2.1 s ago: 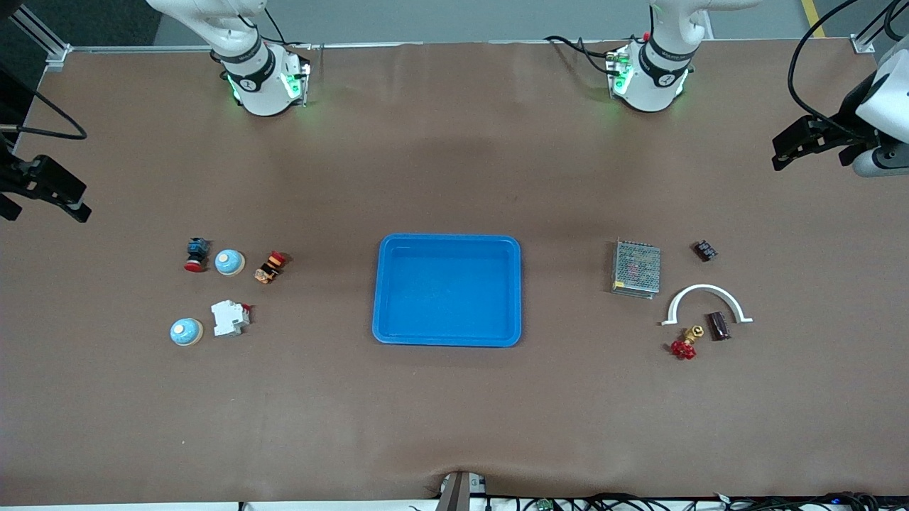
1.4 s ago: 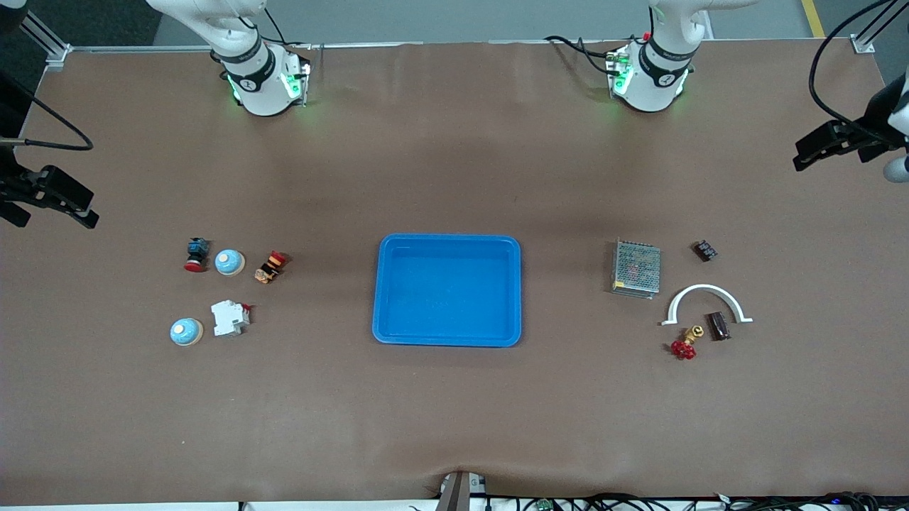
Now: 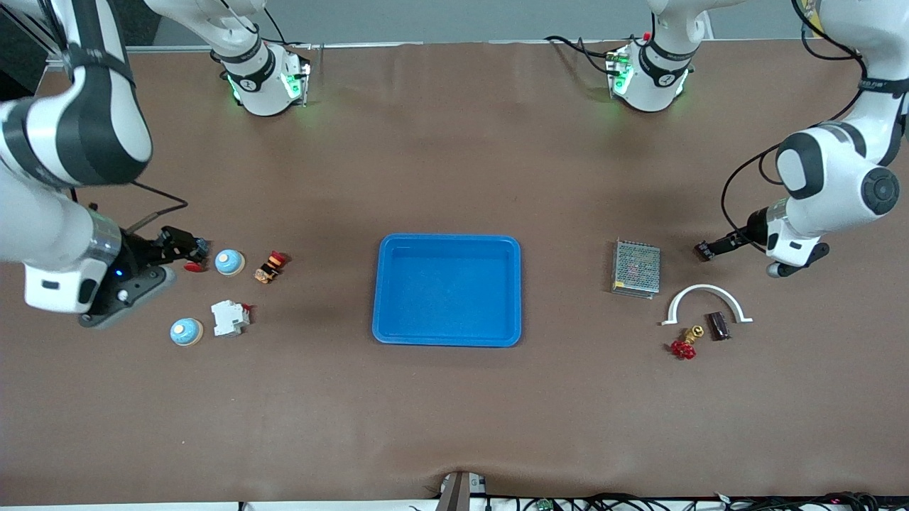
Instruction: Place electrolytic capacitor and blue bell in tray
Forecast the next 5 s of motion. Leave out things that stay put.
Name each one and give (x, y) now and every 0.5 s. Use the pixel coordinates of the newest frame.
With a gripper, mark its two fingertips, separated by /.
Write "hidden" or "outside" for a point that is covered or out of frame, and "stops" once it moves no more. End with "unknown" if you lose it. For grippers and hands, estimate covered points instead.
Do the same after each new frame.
small black electrolytic capacitor: (704, 251) (704, 251) (704, 251) (699, 252) (643, 258) (569, 263) (522, 271) (498, 277) (491, 281) stops
robot's left gripper: (711, 249)/(737, 235) (700, 256)/(722, 243) (702, 256)/(712, 250) (703, 259)/(713, 253) (643, 269)/(654, 261) (564, 272)/(573, 262) (516, 278)/(525, 267) (495, 285)/(502, 274) (489, 287)/(496, 273) (501, 316)/(517, 283) (588, 341)/(604, 304)
robot's right gripper: (151, 289)/(195, 259) (164, 330)/(193, 292) (160, 345)/(181, 306) (166, 351)/(185, 314) (172, 348)/(190, 311) (174, 344)/(190, 308) (176, 341)/(193, 306) (180, 343)/(197, 308) stops

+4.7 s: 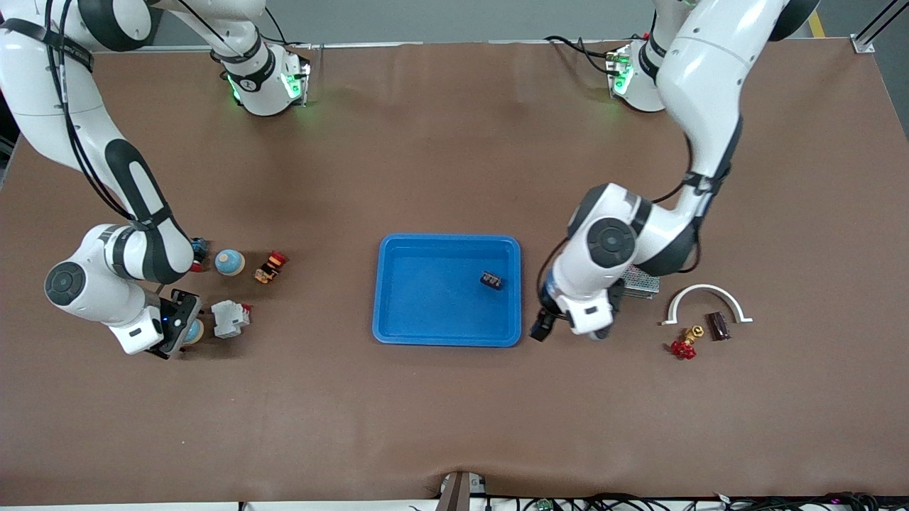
dark brown electrolytic capacitor: (719, 326) hidden (719, 326) (719, 326) (719, 326) (718, 327) (718, 330) (715, 330) (665, 319) (614, 308) (558, 306)
blue bell: (186, 332) (186, 332) (186, 332) (186, 332) (191, 329) (197, 322) (252, 302) (344, 274) (394, 267) (413, 263) (417, 267)
robot's left gripper: (535, 331)/(550, 295) (632, 345)/(649, 308) (711, 348)/(732, 315) (733, 347)/(756, 317) (715, 343)/(736, 319) (714, 335)/(725, 324) (725, 341)/(733, 332) (716, 340)/(726, 331) (667, 332)/(678, 323) (610, 317)/(620, 308) (558, 314)/(567, 304)
robot's right gripper: (180, 348)/(198, 313) (176, 349)/(193, 314) (176, 347)/(193, 313) (179, 346)/(196, 313) (182, 343)/(195, 319) (188, 332)/(202, 309) (225, 303)/(250, 285) (328, 273)/(359, 266) (393, 256)/(421, 253) (396, 260)/(423, 257) (407, 263)/(433, 262)

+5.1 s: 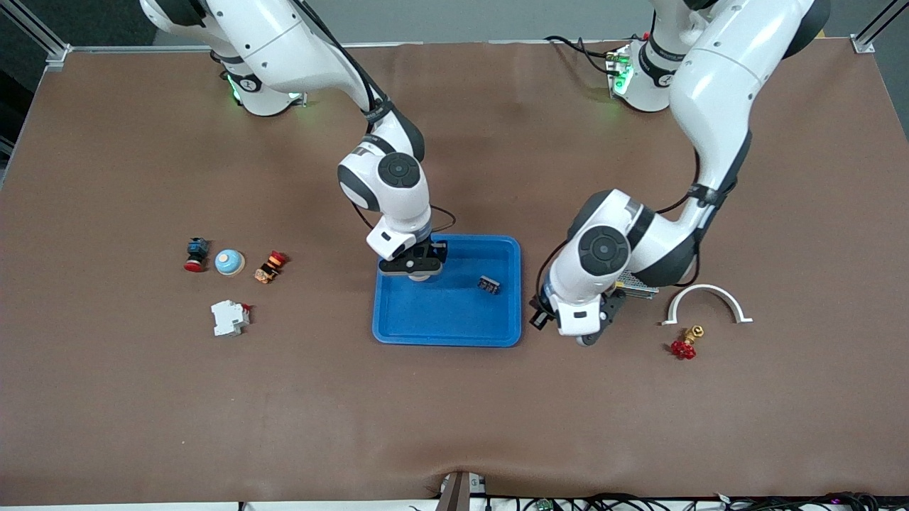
dark brown electrolytic capacitor: (541, 307) (508, 311) (490, 310) stops
robot's left gripper: (541, 317)/(549, 306) (506, 322)/(512, 311) (487, 319)/(493, 308) (485, 318)/(490, 307) (485, 319)/(491, 308) (484, 331)/(498, 305) (501, 340)/(519, 307) (558, 342)/(582, 307) (677, 337)/(710, 303) (766, 307)/(809, 278) (796, 299)/(848, 279)
robot's right gripper: (406, 268)/(432, 267) (401, 277)/(427, 276) (396, 277)/(431, 276) (390, 265)/(429, 261) (336, 238)/(378, 222) (247, 252)/(286, 225) (211, 271)/(242, 240) (218, 270)/(245, 240) (215, 275)/(238, 245) (219, 280)/(241, 251) (221, 280)/(243, 251)

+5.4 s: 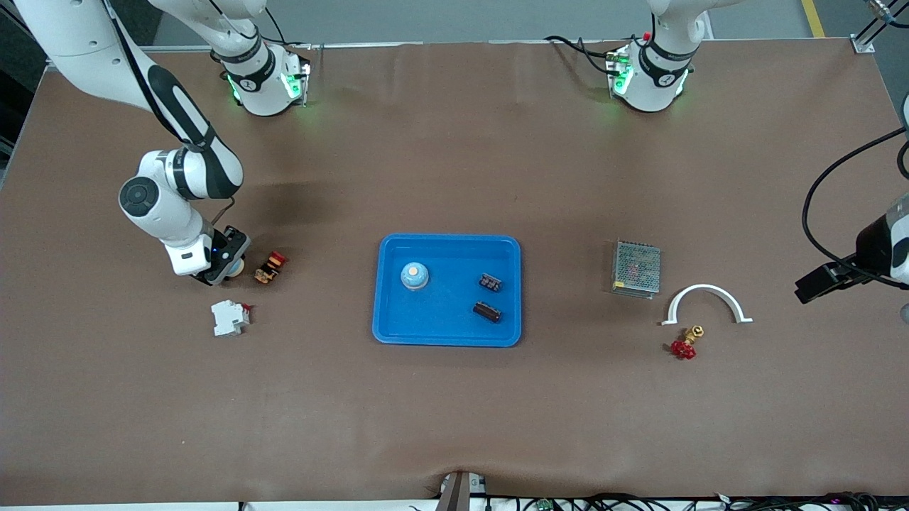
blue bell: (230, 263) (230, 263) (260, 251) (290, 239) hidden hidden hidden hidden hidden hidden hidden
robot's left gripper: (803, 297)/(857, 279) (809, 251)/(868, 235) (798, 204)/(858, 189) (809, 184)/(868, 172) (790, 172)/(851, 167) (752, 164)/(813, 163) (756, 165)/(818, 163) (771, 163)/(833, 160) stops
robot's right gripper: (224, 278)/(240, 257) (223, 276)/(238, 256) (219, 259)/(237, 237) (269, 250)/(294, 231) (385, 250)/(413, 239) (396, 292)/(422, 282) (397, 310)/(423, 301) (395, 314)/(419, 305) (398, 313)/(423, 304) stops

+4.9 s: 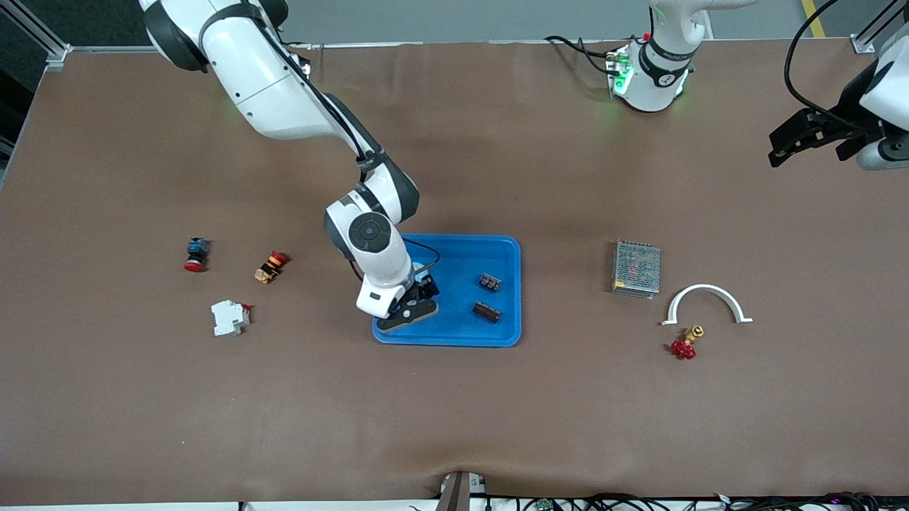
robot's right gripper: (392, 315)/(427, 302) (391, 305)/(427, 291) (365, 242)/(410, 228) (280, 169)/(335, 159) (178, 169)/(237, 158) (107, 188)/(168, 183) (55, 216)/(115, 217) (65, 232)/(124, 232) (56, 218)/(116, 219) stops

